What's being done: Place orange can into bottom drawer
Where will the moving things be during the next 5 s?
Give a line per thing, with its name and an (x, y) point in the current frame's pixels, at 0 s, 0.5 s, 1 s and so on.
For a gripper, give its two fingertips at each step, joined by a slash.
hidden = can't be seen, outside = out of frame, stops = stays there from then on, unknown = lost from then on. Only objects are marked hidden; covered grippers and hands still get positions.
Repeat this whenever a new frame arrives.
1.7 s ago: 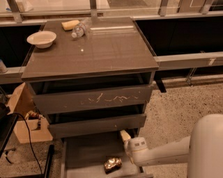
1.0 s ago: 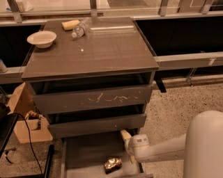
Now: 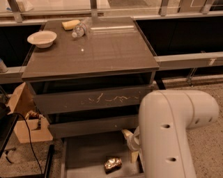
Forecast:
white robot gripper with cream fingers: (123, 130)/(132, 162) (124, 136)/(131, 156) (126, 141)/(129, 151) (127, 144)/(128, 146) (129, 142)/(130, 145) (137, 135)/(138, 138) (144, 130)/(145, 133) (151, 126)/(152, 129) (158, 122)/(158, 124) (163, 118)/(164, 120) (166, 115)/(167, 117)

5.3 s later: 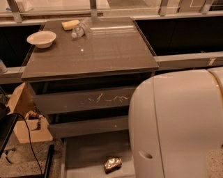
white robot gripper with cream fingers: (167, 113)/(168, 115) (167, 109)/(168, 111) (167, 105)/(167, 108) (166, 105)/(167, 107) (169, 103)/(169, 106) (169, 100)/(170, 103) (170, 98)/(170, 101) (170, 96)/(170, 99) (170, 95)/(171, 97) (170, 94)/(171, 96) (170, 92)/(171, 95)

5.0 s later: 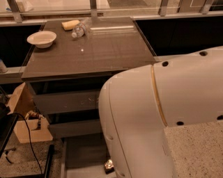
white robot gripper with cream fingers: (170, 92)/(171, 95) (171, 91)/(172, 93) (172, 88)/(172, 91) (173, 85)/(173, 87) (173, 81)/(174, 83) (173, 75)/(174, 78) (173, 70)/(173, 72) (172, 63)/(172, 66) (171, 56)/(172, 59) (171, 51)/(172, 54) (171, 51)/(171, 54)

